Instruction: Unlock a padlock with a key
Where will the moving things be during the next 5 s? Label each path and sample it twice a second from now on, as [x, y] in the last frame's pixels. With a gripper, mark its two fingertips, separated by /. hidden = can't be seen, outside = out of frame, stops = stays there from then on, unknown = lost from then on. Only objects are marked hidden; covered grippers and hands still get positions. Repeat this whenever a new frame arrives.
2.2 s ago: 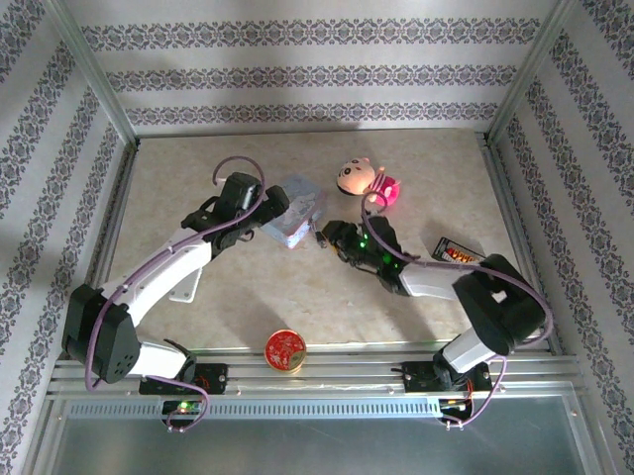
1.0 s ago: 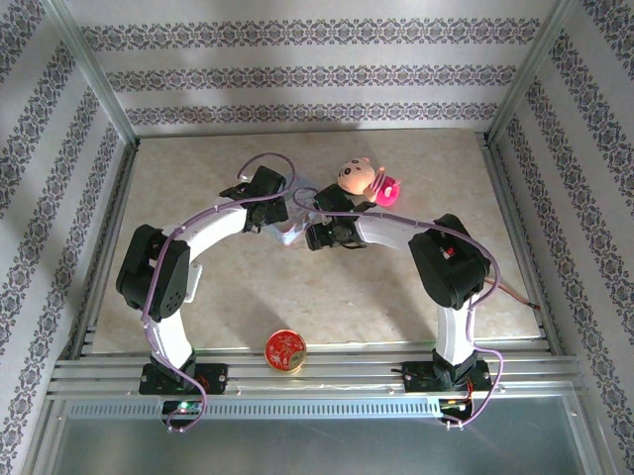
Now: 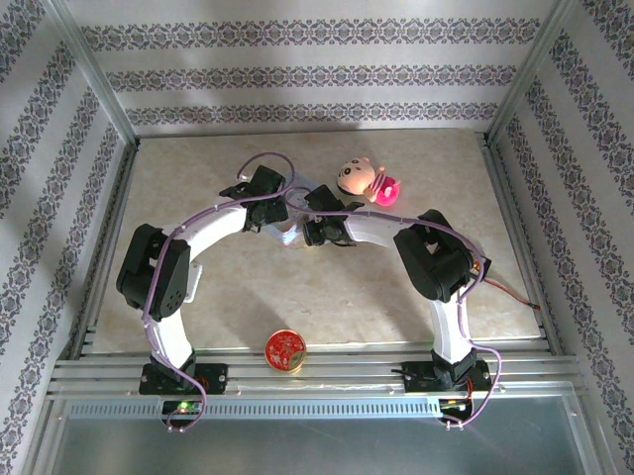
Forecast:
small black padlock: hidden hidden hidden hidden [310, 224] [309, 224] [309, 225] [324, 220] hidden [356, 261] [356, 261]
robot's left gripper: [246, 218]/[278, 210] [246, 218]/[278, 210] [245, 218]/[278, 211] [244, 219]/[276, 210] [243, 219]/[276, 210] [244, 220]/[276, 211] [244, 220]/[276, 211] [245, 221]/[274, 212] [238, 225]/[270, 214] [235, 227]/[267, 215] [237, 230]/[266, 214]
robot's right gripper: [309, 235]/[322, 231] [311, 233]/[318, 232] [311, 231]/[317, 231] [308, 228]/[314, 229] [306, 225]/[311, 227] [305, 219]/[310, 221] [305, 217]/[310, 220] [318, 223]/[323, 225] [352, 252]/[359, 252] [354, 262]/[363, 262] [343, 238]/[364, 236]

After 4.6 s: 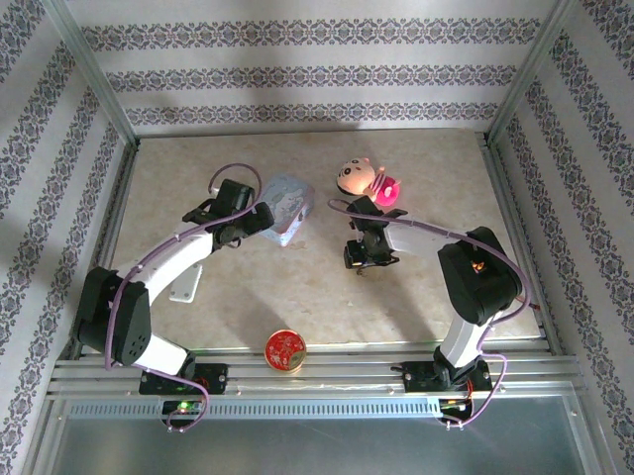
light blue tin box: [283, 210] [283, 210] [283, 210] [285, 211] [288, 215] [290, 219] stops
robot's left gripper: [235, 229]/[267, 216] [239, 229]/[267, 212] [250, 231]/[272, 214] [257, 230]/[275, 216] [262, 218]/[275, 207] [263, 214]/[278, 204] [248, 213]/[272, 195] [178, 223]/[210, 204] [155, 235]/[192, 222] [165, 221]/[202, 215] [184, 224]/[218, 223]
robot's right gripper: [351, 262]/[366, 261] [335, 221]/[357, 219] [298, 180]/[318, 178] [290, 181]/[304, 178] [304, 198]/[316, 196] [308, 220]/[321, 220] [313, 216]/[338, 217] [367, 211]/[404, 215] [404, 226]/[443, 229] [416, 222]/[455, 227] [416, 223]/[454, 227]

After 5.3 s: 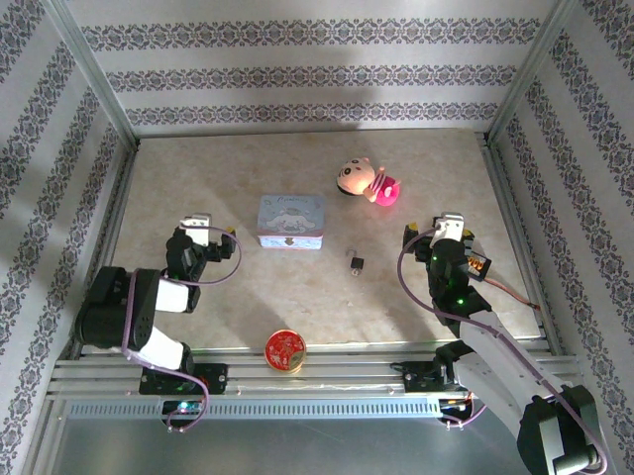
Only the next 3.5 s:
robot's right gripper: [415, 223]/[453, 227] [416, 224]/[454, 226] [410, 215]/[447, 214] [418, 210]/[456, 212] [410, 224]/[445, 224] [411, 208]/[445, 209] [407, 212]/[440, 212] [407, 212]/[440, 212]

